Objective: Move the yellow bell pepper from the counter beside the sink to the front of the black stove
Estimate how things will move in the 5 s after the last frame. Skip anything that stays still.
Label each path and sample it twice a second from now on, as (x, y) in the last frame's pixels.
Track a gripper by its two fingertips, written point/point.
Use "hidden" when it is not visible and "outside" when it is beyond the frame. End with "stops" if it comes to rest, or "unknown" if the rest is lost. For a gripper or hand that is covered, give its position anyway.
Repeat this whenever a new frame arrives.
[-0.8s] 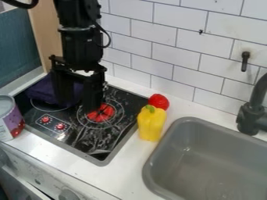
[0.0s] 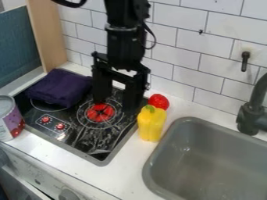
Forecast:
yellow bell pepper: (151, 123) (151, 123) (151, 123) (151, 123) (155, 123) (146, 120) (117, 113) (84, 105) (76, 109) (74, 117) (73, 121)
black robot gripper: (101, 101)/(129, 113) (115, 104)/(141, 117) (127, 105)/(151, 120) (138, 108)/(157, 121) (148, 111)/(158, 118) (140, 108)/(146, 113) (109, 101)/(115, 104) (76, 93)/(81, 95) (65, 96)/(73, 99) (60, 103)/(71, 105) (64, 98)/(82, 101)

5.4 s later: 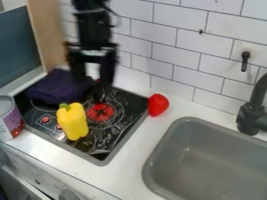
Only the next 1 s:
black robot gripper: (80, 81)/(106, 86) (120, 96)/(145, 106) (128, 99)/(153, 110)

